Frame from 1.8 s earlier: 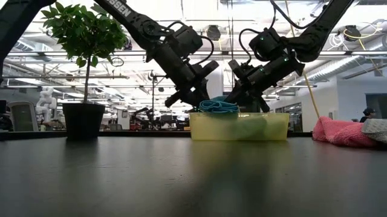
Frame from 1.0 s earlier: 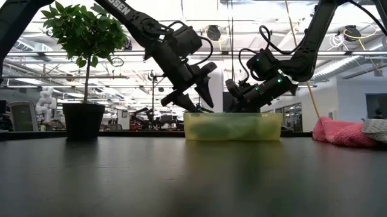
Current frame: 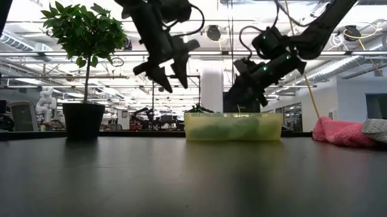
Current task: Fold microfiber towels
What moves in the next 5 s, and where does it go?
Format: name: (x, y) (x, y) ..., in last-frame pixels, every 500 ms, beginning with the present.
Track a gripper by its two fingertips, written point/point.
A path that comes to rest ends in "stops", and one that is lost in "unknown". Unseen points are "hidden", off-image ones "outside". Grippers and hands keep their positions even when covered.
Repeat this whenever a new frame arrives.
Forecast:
blue microfiber towel: (225, 128) (225, 128) (229, 129) (233, 129) (235, 130) (235, 130) (234, 130) (238, 130) (242, 130) stops
yellow plastic bin: (233, 127) (233, 127) (235, 127) (237, 127) (238, 127) (238, 127) (240, 127) (242, 127) stops
left gripper: (172, 93)/(186, 89) (159, 110)/(174, 107) (153, 112)/(167, 110) (147, 114)/(161, 113) stops
right gripper: (222, 111)/(230, 114) (207, 80)/(212, 81) (217, 99)/(222, 100) (228, 119)/(232, 119) (216, 102)/(219, 102) (213, 125)/(217, 126) (217, 122)/(221, 122) (223, 121)/(226, 121) (228, 119)/(232, 120) (213, 108)/(216, 109) (210, 118)/(213, 119)

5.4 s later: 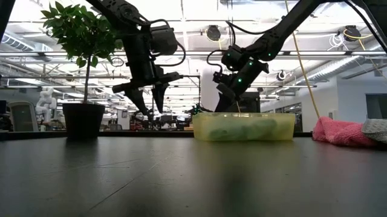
pink microfiber towel: (346, 132) (346, 132) (346, 132) (346, 133) (346, 134) (345, 135) (332, 131) (271, 84) (259, 86) (275, 108) (308, 116)
grey microfiber towel: (377, 130) (377, 130) (377, 130) (377, 130) (377, 130) (377, 130) (377, 133) (377, 136) stops
left gripper: (146, 115)/(161, 113) (147, 115)/(162, 113) (149, 116)/(163, 113) (150, 116)/(164, 112) (151, 115)/(166, 112) (153, 115)/(167, 111) (153, 115)/(167, 111) (159, 113)/(173, 108) (173, 107)/(187, 99) (194, 106)/(209, 96) (210, 111)/(224, 98)
right gripper: (211, 119)/(214, 120) (224, 109)/(227, 110) (237, 100)/(241, 100) (258, 101)/(264, 101) (292, 117)/(301, 117) (325, 134)/(339, 134) (310, 123)/(317, 123) (282, 63)/(284, 65) (269, 45)/(271, 47) (274, 59)/(276, 62) (332, 77)/(336, 79)

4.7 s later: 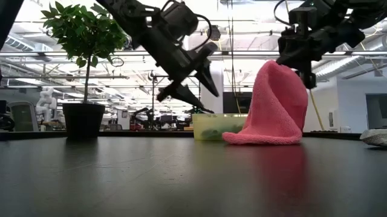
pink microfiber towel: (275, 108) (330, 121) (267, 108) (218, 46) (247, 30) (294, 28) (286, 58) (265, 96) (245, 127) (227, 128) (199, 131)
left gripper: (204, 107)/(218, 96) (214, 113)/(227, 98) (200, 108)/(211, 95) (174, 89)/(186, 76) (167, 82)/(179, 68) (165, 78)/(178, 64) (175, 86)/(190, 68) (187, 96)/(204, 75) (200, 113)/(222, 91) (189, 141)/(217, 128) (157, 132)/(181, 119)
right gripper: (276, 61)/(278, 64) (370, 88)/(374, 89) (268, 53)/(270, 56) (248, 9)/(251, 10) outside outside outside outside (212, 85)/(214, 88) (217, 85)/(220, 88) (228, 97)/(230, 99)

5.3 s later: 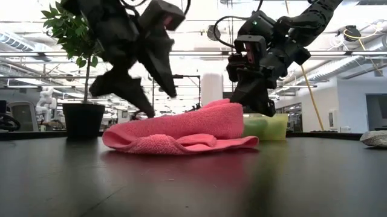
pink microfiber towel: (185, 131) (185, 130) (184, 129) (184, 129) (186, 115) (180, 88) (179, 83) (180, 78) (193, 74) (195, 74) (182, 81)
left gripper: (154, 118)/(175, 98) (188, 117)/(204, 108) (198, 131)/(206, 128) (195, 143)/(198, 142) (202, 76)/(206, 73) (157, 24)/(160, 22) (170, 11)/(173, 10) (181, 3)/(183, 1) (182, 11)/(185, 8) stops
right gripper: (229, 101)/(232, 103) (224, 96)/(226, 99) (222, 94)/(224, 96) (221, 92)/(224, 95) (222, 92)/(224, 95) (213, 86)/(216, 89) (215, 78)/(217, 81) (217, 67)/(220, 70) (224, 43)/(226, 47) (221, 37)/(225, 41) (212, 30)/(217, 33)

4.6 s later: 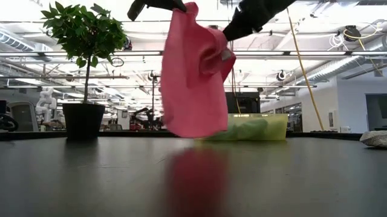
pink microfiber towel: (195, 74) (178, 83) (175, 84) (179, 82) (183, 80) (182, 78) (196, 81) (216, 74) (219, 51) (196, 82) (193, 113)
left gripper: (184, 12)/(186, 10) (184, 9)/(187, 7) (185, 10)/(187, 7) (185, 8)/(188, 6) (186, 7)/(188, 5) (187, 2)/(189, 0) (169, 23)/(172, 20) (178, 11)/(181, 9) outside outside (132, 54)/(135, 52)
right gripper: (220, 36)/(225, 41) (210, 28)/(215, 31) (187, 15)/(192, 21) (191, 47)/(195, 52) (194, 79)/(197, 82) (203, 117)/(205, 119) (248, 81)/(252, 84) (262, 25)/(265, 27) outside outside (275, 76)/(280, 77)

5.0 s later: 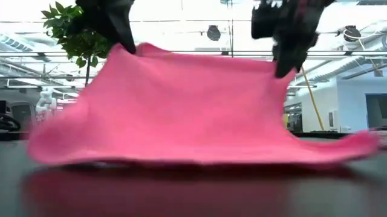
pink microfiber towel: (193, 113) (223, 78) hidden hidden hidden (215, 134) (214, 133) (214, 132) (213, 128) (212, 123) (203, 123)
left gripper: (132, 54)/(135, 52) (118, 0)/(122, 0) outside outside outside (163, 116)/(167, 115) (163, 117)/(166, 116) (157, 120)/(160, 118) (147, 117)/(151, 115) (127, 113)/(131, 112) (105, 113)/(109, 112)
right gripper: (275, 76)/(280, 77) (327, 2)/(331, 4) outside outside outside (277, 124)/(281, 126) (275, 125)/(279, 127) (276, 120)/(279, 123) (277, 106)/(280, 108) (282, 93)/(286, 95) (284, 102)/(289, 104)

